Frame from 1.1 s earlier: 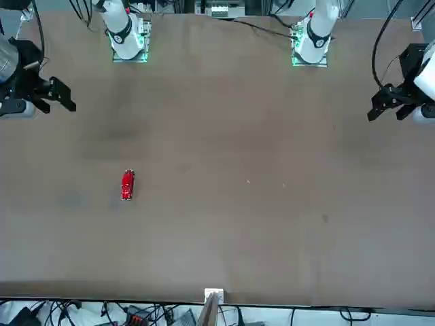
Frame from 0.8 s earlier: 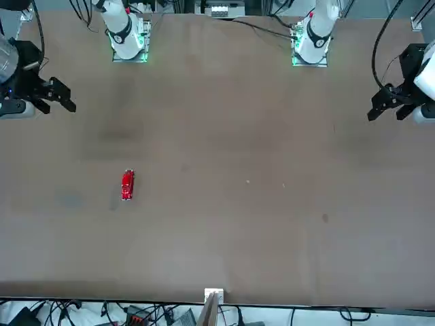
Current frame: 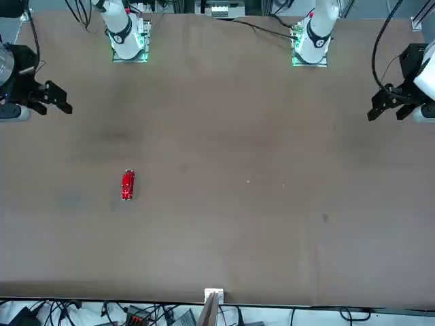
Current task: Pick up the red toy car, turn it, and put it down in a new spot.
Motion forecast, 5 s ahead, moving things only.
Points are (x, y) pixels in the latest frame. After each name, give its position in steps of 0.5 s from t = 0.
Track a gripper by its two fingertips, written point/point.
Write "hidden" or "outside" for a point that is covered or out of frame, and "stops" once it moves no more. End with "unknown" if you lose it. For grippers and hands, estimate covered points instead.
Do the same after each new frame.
red toy car: (128, 185) (128, 185) (128, 185) (128, 185) (128, 185) (128, 185) (127, 185) (125, 183) (106, 178) (76, 176) (53, 186)
left gripper: (70, 112)/(45, 113) (71, 113)/(46, 115) (85, 125)/(62, 126) (103, 147)/(83, 148) (116, 166)/(98, 167) (130, 185)/(114, 186) (133, 185)/(119, 186) (132, 183)/(119, 183) (113, 179)/(100, 177) (81, 182)/(69, 176) (55, 195)/(47, 183)

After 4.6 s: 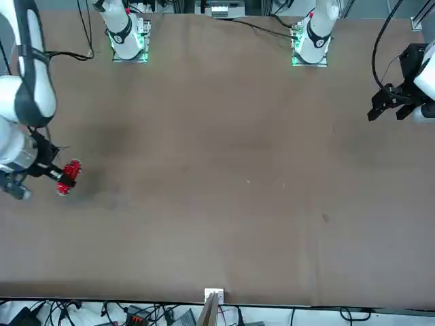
red toy car: (69, 177) (48, 189) (29, 200) (20, 210) stops
left gripper: (74, 185)/(62, 177) (49, 198)/(42, 185) (26, 210)/(24, 194) (16, 219)/(19, 202) (18, 219)/(22, 202) (19, 218)/(23, 201) (14, 219)/(20, 199) (11, 212)/(17, 192) (20, 184)/(15, 173) (29, 155)/(14, 155) (55, 132)/(29, 131)

